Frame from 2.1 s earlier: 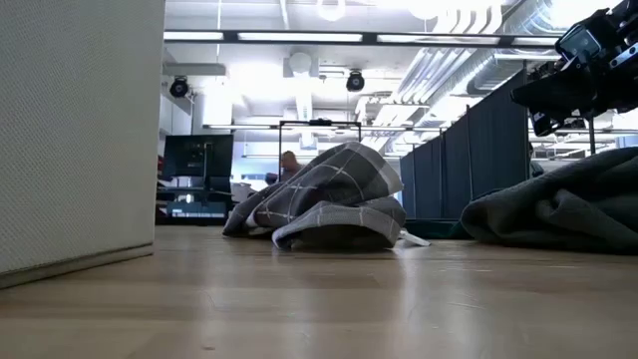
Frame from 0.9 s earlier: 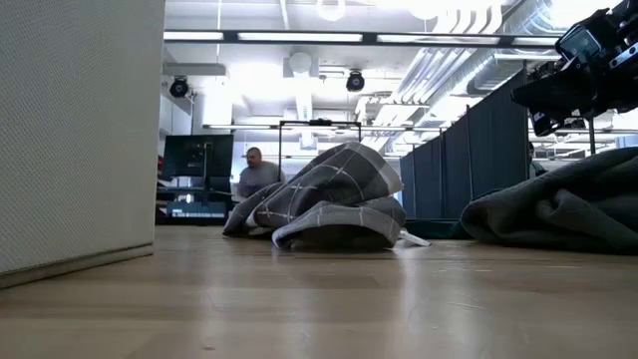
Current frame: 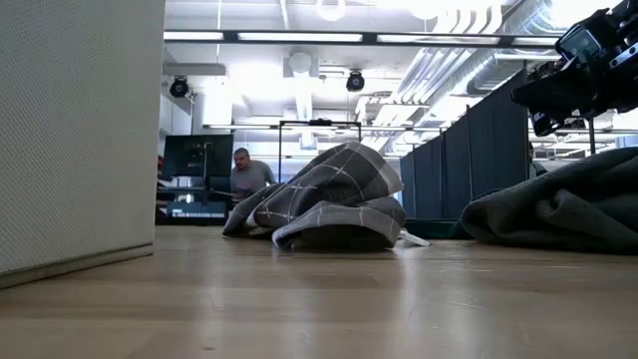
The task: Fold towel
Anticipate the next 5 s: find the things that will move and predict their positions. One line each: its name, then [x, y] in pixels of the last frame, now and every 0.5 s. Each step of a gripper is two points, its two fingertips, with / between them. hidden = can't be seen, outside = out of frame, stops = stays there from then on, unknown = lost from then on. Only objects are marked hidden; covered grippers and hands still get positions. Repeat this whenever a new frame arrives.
robot's left gripper: [137, 86]/[137, 86] [143, 54]/[143, 54] outside outside outside outside outside outside outside [10, 45]/outside outside
robot's right gripper: [511, 97]/[511, 97] [510, 93]/[510, 93] outside outside outside outside outside outside outside outside outside

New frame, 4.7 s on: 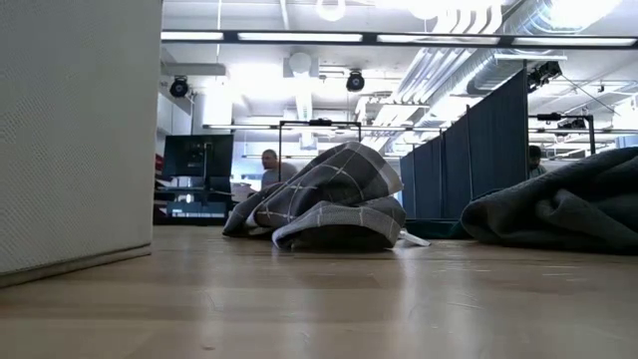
beige fabric storage box: [72, 134] [92, 124] [169, 116] [194, 93] [256, 73] [297, 101] [316, 136] [340, 152] [341, 153] [329, 156] [327, 157]
dark grey checked towel: [325, 201] [325, 201] [324, 212] [320, 209] [318, 207] [318, 207] [341, 208] [373, 209] stops
robot's left gripper: [5, 70]/outside [49, 67]/[48, 67] [145, 50]/[145, 50] [203, 9]/[203, 9] outside [273, 42]/[273, 42] [289, 97]/[290, 97] [294, 116]/[294, 116] [300, 111]/[299, 113] [278, 88]/[277, 98] [238, 48]/[239, 49]

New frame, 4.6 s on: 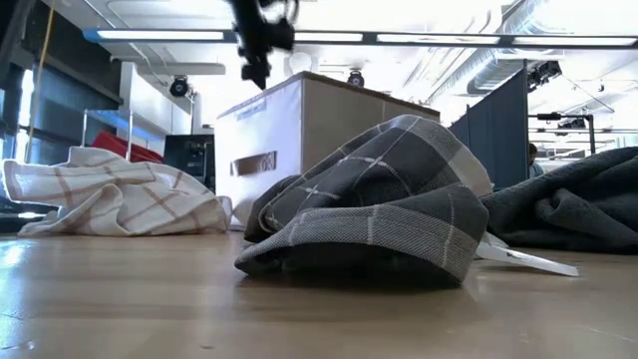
robot's left gripper: [268, 75]/[268, 84] [229, 44]/[230, 44] [211, 75]/[211, 75] [219, 122]/[219, 122] [225, 124]/[225, 124] [252, 138]/[252, 138] [258, 127]/[258, 127] [251, 126]/[251, 126] [217, 97]/[217, 97] [242, 106]/[242, 106] [249, 135]/[249, 135]
robot's right gripper: outside outside [490, 5]/[490, 5] [489, 62]/[489, 62] [441, 126]/[441, 126] [430, 133]/[430, 133] [426, 122]/[426, 122] [423, 134]/[423, 134] [460, 117]/[460, 117] [449, 107]/[449, 107] [423, 123]/[423, 123]

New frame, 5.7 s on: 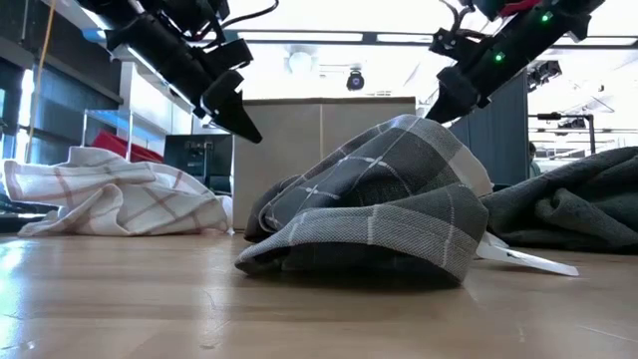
dark grey checked towel: [373, 209] [373, 209] [373, 209] [373, 209] [373, 209] [373, 209] [373, 211] [373, 213] [373, 213] [396, 188] [395, 164]
robot's left gripper: [264, 128]/[264, 128] [244, 116]/[244, 116] [224, 122]/[224, 122] [226, 116]/[226, 116] [215, 23]/[215, 23] outside [141, 43]/[122, 23] [146, 57]/[127, 42] [145, 56]/[125, 41] [162, 57]/[146, 46] [174, 54]/[161, 43]
robot's right gripper: [421, 127]/[421, 127] [412, 128]/[412, 128] [405, 123]/[405, 123] [417, 99]/[417, 99] [471, 21]/[471, 21] [439, 5]/[434, 19] [407, 104]/[401, 128] [382, 107]/[387, 126] [412, 141]/[419, 164] outside outside

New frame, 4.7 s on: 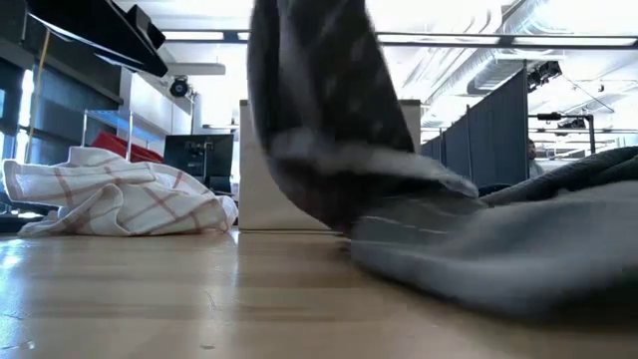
dark grey checked towel: [411, 172] [384, 160] [343, 173] [319, 183] [344, 183] [344, 184] [344, 184] [325, 177] [270, 153] [239, 126] [271, 150]
robot's left gripper: [168, 55]/[154, 44] [174, 54]/[161, 43] [174, 54]/[161, 45] [173, 78]/[158, 73] [214, 141]/[207, 147] [226, 181]/[220, 190] [235, 201]/[235, 208] [221, 156]/[221, 156] [192, 12]/[192, 12] outside [122, 18]/[122, 18]
robot's right gripper: outside outside outside outside outside [613, 14]/[613, 14] [599, 11]/[599, 11] [586, 17]/[586, 17] outside outside [575, 28]/[573, 29]

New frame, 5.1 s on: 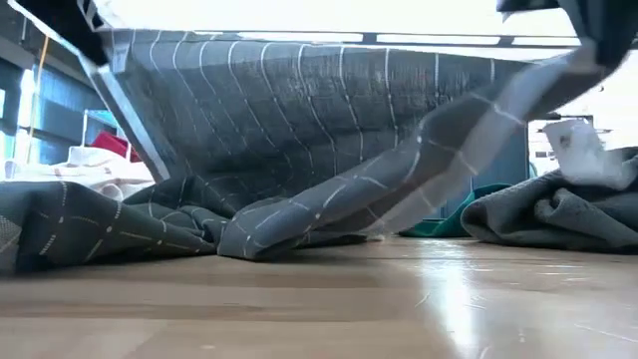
dark grey checked towel: [279, 157] [303, 176] [319, 224] [319, 224] [311, 222] [309, 221] [309, 221] [309, 221] [317, 218] [321, 216] [336, 208]
robot's left gripper: [114, 40]/[114, 40] [97, 85]/[97, 85] [81, 107]/[81, 107] outside outside outside outside outside outside outside outside
robot's right gripper: [604, 52]/[601, 54] outside outside outside/[615, 14] [554, 83]/[571, 100] [604, 194]/[603, 194] [546, 120]/[565, 163] [530, 157]/[573, 214] [483, 113]/[520, 190] [512, 84]/[536, 149] [517, 160]/[521, 173]

